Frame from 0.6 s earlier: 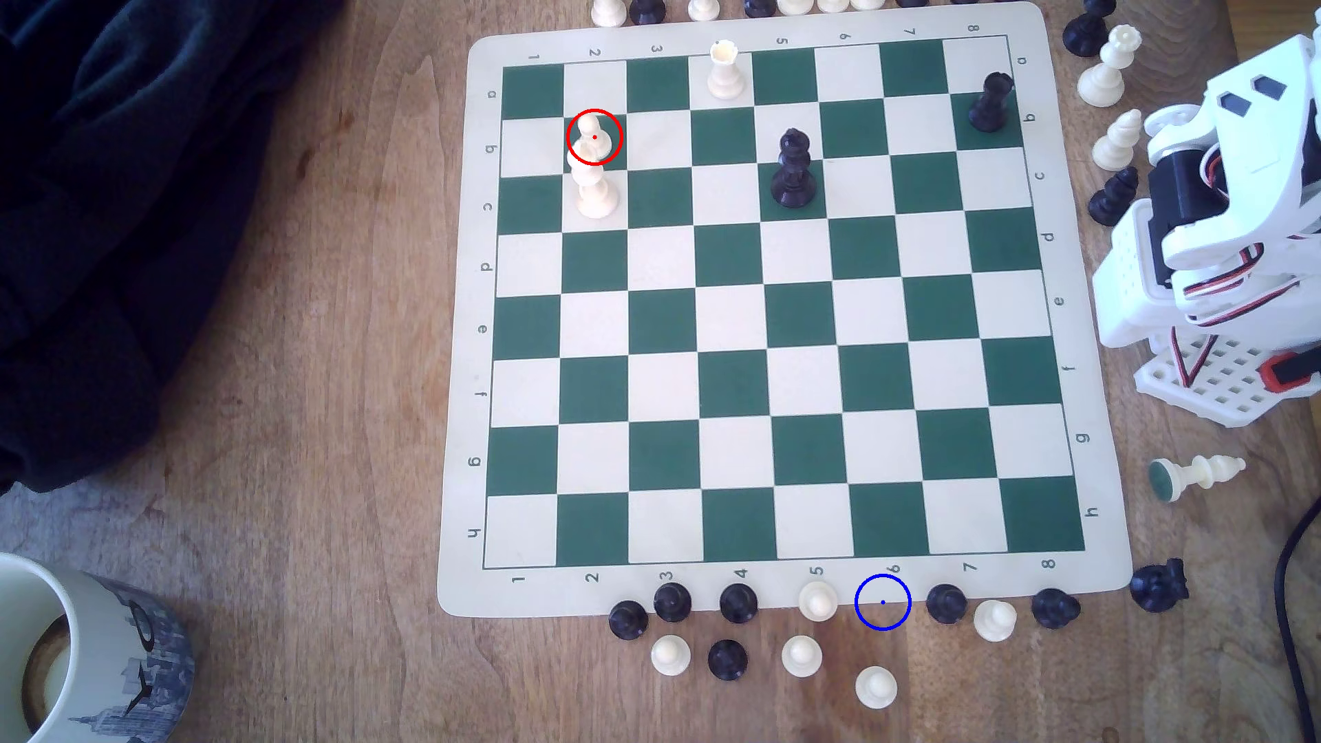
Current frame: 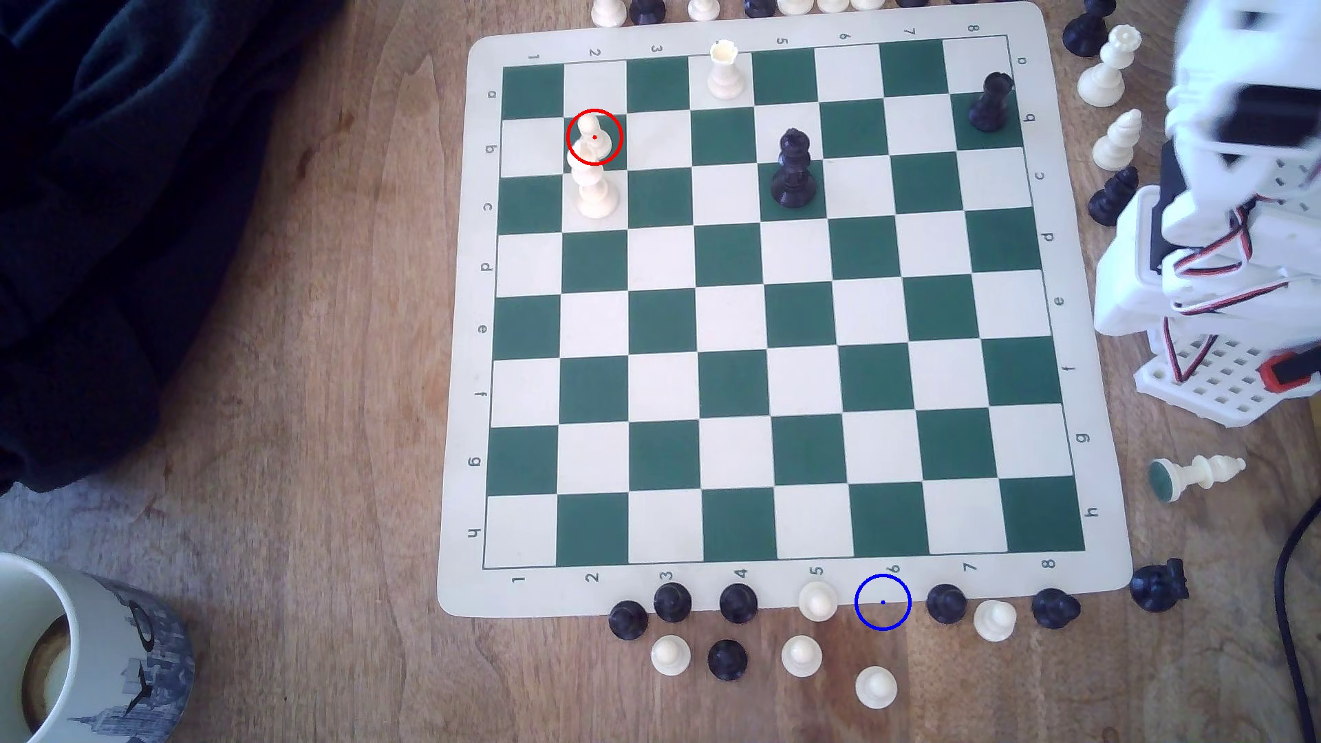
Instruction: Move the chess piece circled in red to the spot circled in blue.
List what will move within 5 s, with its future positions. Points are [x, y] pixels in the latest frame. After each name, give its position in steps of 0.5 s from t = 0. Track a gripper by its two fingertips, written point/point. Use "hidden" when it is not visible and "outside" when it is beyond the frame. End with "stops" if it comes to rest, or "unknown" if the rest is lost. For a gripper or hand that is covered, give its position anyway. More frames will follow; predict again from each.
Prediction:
gripper: outside outside [697, 39]/[697, 39] [577, 42]/[585, 31] [579, 69]/[591, 58] [570, 102]/[586, 87] [572, 121]/[589, 105] [559, 133]/[576, 117] [570, 146]/[586, 129] [572, 146]/[579, 138] [557, 110]/[564, 103]

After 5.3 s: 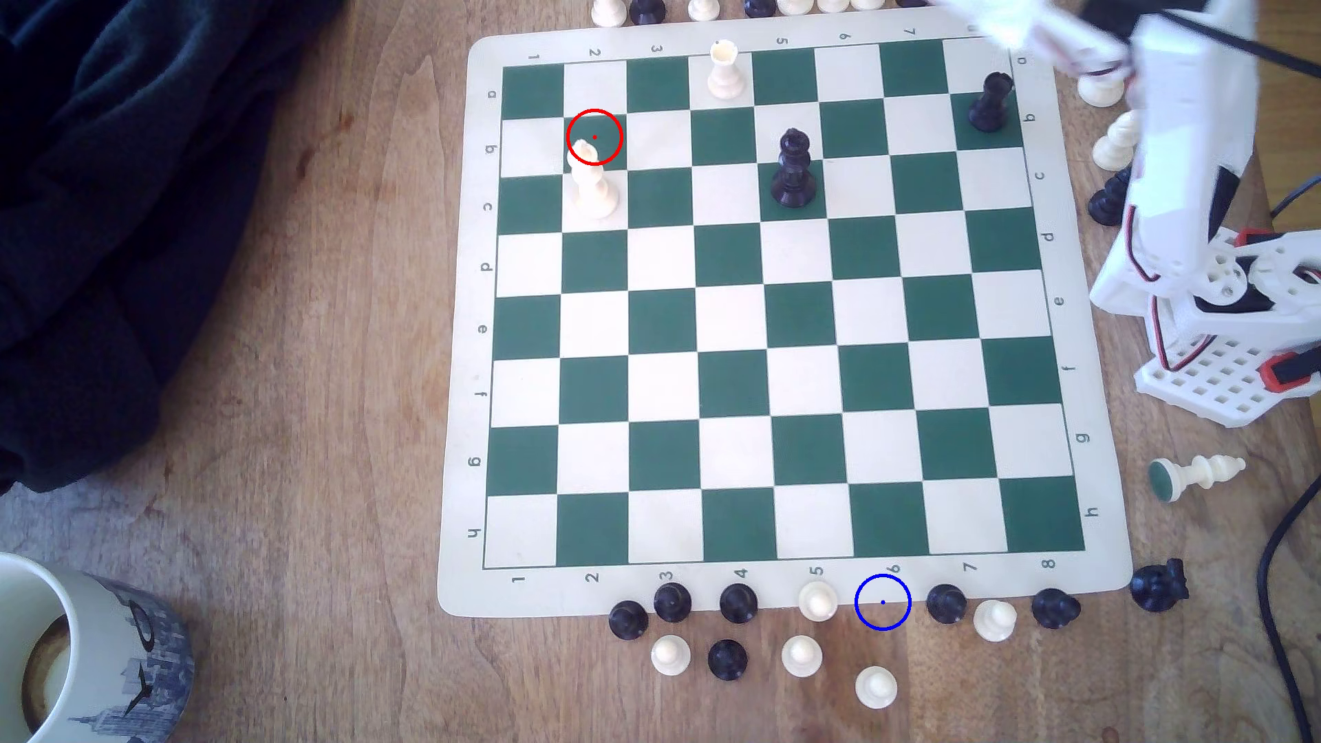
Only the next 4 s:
white pawn: hidden hidden [833, 294] [881, 473] [885, 582] hidden hidden hidden [879, 605]
gripper: outside [737, 46]/[744, 36] [868, 332]/[865, 318] [900, 488]/[891, 476] [902, 576]/[892, 565] [899, 616]/[888, 606] [890, 631]/[880, 621] [892, 639]/[881, 629] [883, 630]/[861, 607]

